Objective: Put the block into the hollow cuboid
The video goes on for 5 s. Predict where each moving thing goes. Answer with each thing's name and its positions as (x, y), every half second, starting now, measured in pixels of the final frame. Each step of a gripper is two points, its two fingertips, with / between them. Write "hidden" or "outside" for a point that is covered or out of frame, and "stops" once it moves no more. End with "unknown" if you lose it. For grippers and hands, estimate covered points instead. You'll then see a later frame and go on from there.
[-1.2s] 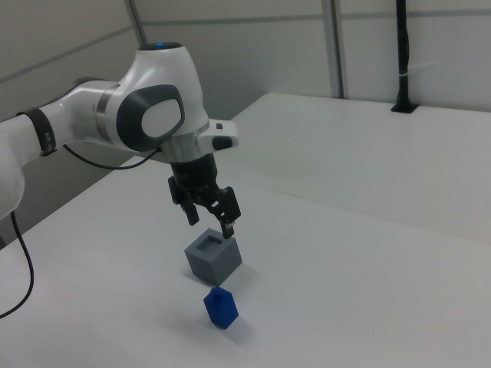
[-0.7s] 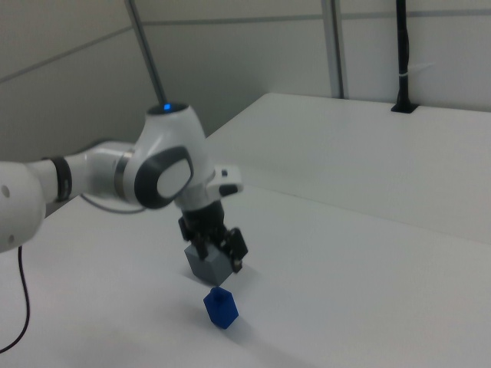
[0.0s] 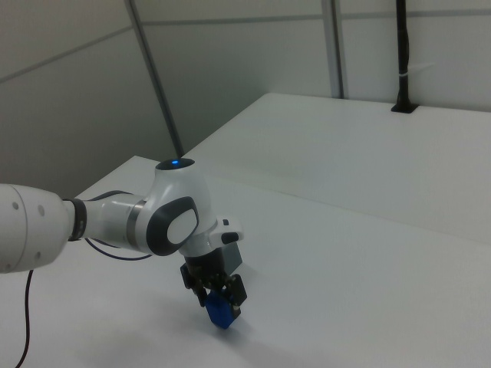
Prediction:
blue block: (221, 308) (225, 298) (219, 275) (210, 249) (202, 229) (202, 234) (204, 236) (206, 238) stops
gripper: (236, 314)/(207, 303) (231, 306)/(215, 300) (228, 267)/(212, 261) (207, 227)/(191, 222) (206, 231)/(193, 225) (205, 238)/(193, 231) (207, 237)/(195, 231) (210, 238)/(197, 232) (214, 237)/(195, 230) (201, 215)/(174, 207) (201, 217)/(168, 209)

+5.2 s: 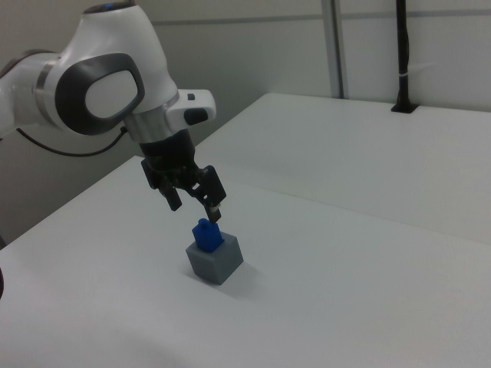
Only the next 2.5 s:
gripper: (215, 219)/(180, 208) (216, 220)/(180, 207) (216, 219)/(180, 205) (226, 213)/(190, 199) stops

